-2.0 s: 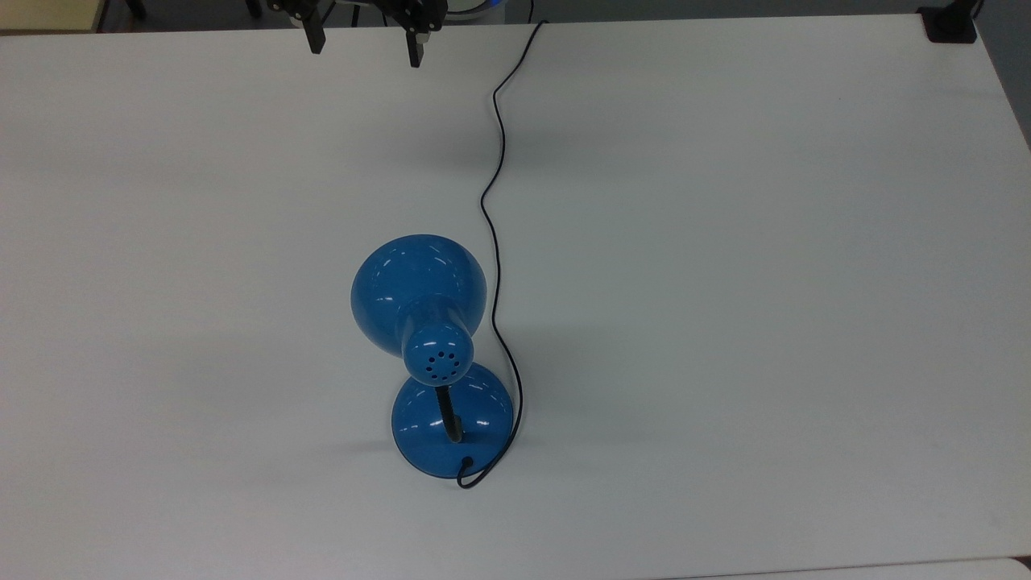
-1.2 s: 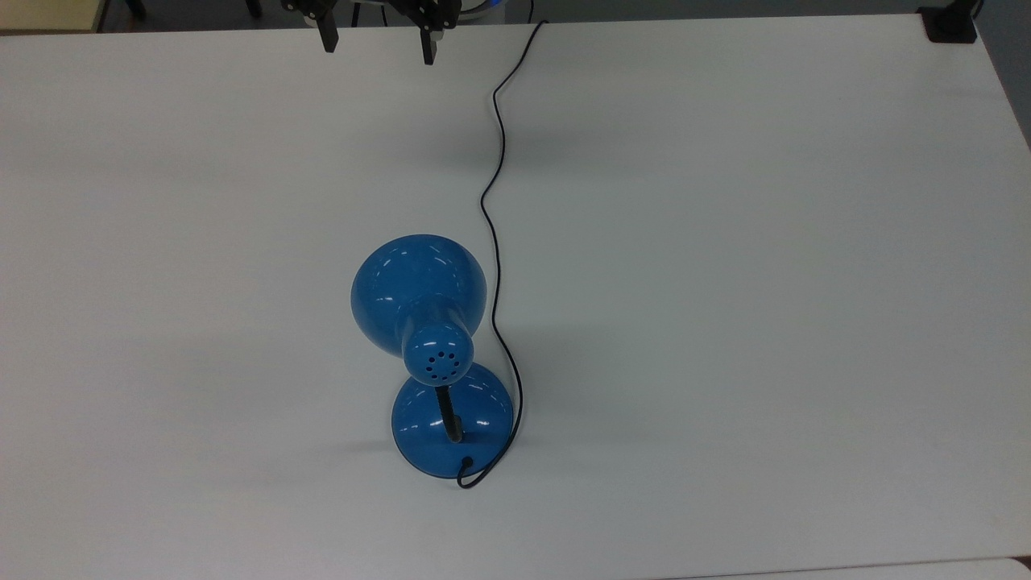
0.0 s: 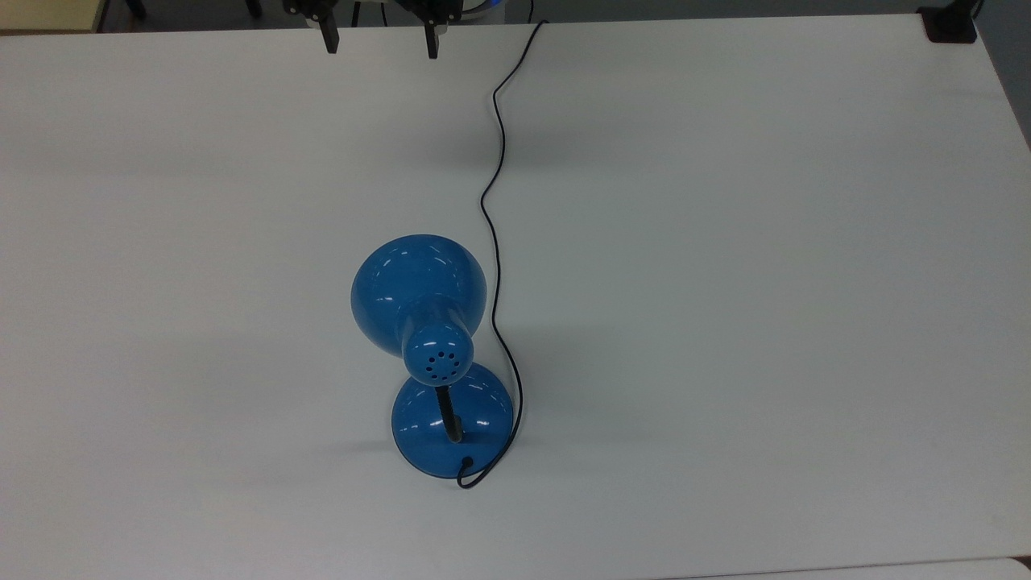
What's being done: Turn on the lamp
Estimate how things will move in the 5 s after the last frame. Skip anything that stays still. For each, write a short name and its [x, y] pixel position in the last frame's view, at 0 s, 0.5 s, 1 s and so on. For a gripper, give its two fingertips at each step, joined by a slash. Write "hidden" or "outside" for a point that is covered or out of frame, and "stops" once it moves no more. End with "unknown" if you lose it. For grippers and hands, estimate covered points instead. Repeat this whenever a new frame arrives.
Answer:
black robot gripper: [332, 52]/[433, 56] [316, 59]/[396, 50] [354, 101]/[375, 99] [362, 189]/[370, 189] [357, 276]/[365, 276] [396, 317]/[404, 317] [431, 349]/[439, 349] [451, 371]/[459, 371] [455, 381]/[463, 381] [444, 384]/[452, 384] [440, 383]/[448, 383]

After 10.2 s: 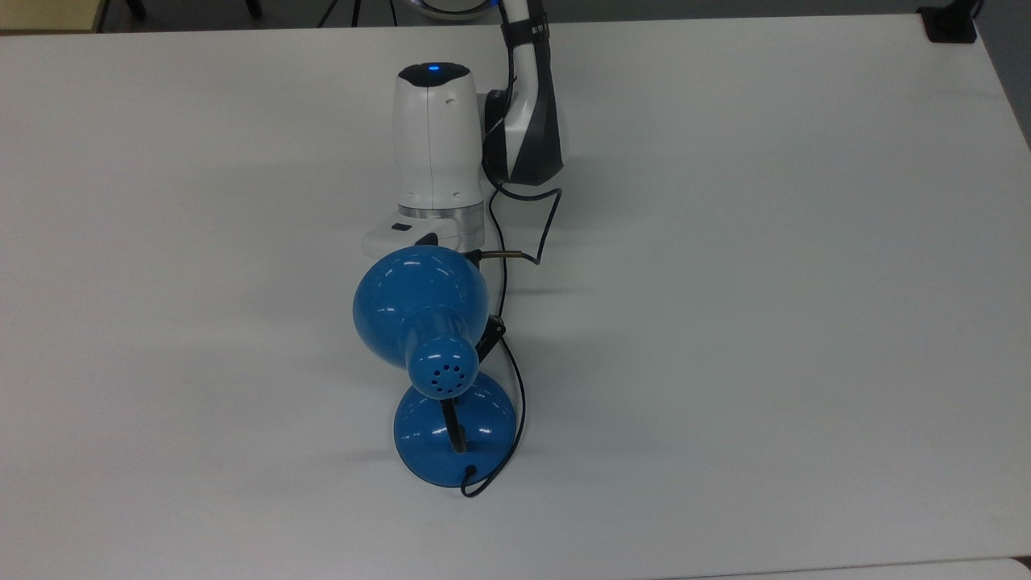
black robot gripper: [446, 396]/[454, 396] [446, 396]/[454, 396] [442, 389]/[450, 389] [434, 383]/[442, 383] [432, 377]/[440, 377] [433, 376]/[441, 376] [436, 378]/[444, 378] [440, 382]/[449, 382] stops

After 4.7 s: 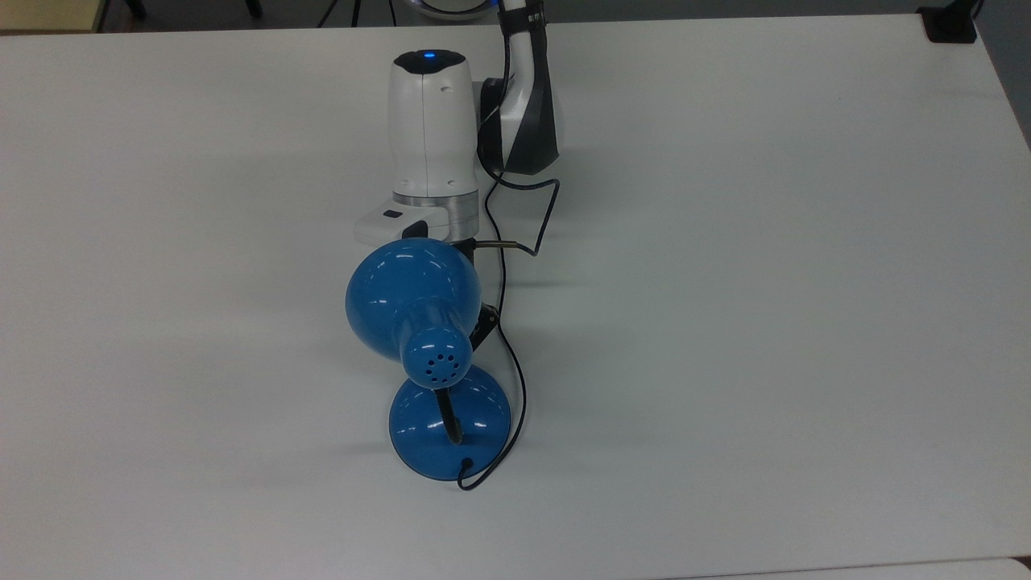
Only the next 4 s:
black robot gripper: [441, 385]/[449, 385] [441, 386]/[449, 386] [433, 378]/[443, 378] [424, 316]/[464, 314] [386, 166]/[464, 161] [325, 31]/[423, 34] [296, 41]/[399, 50] stops

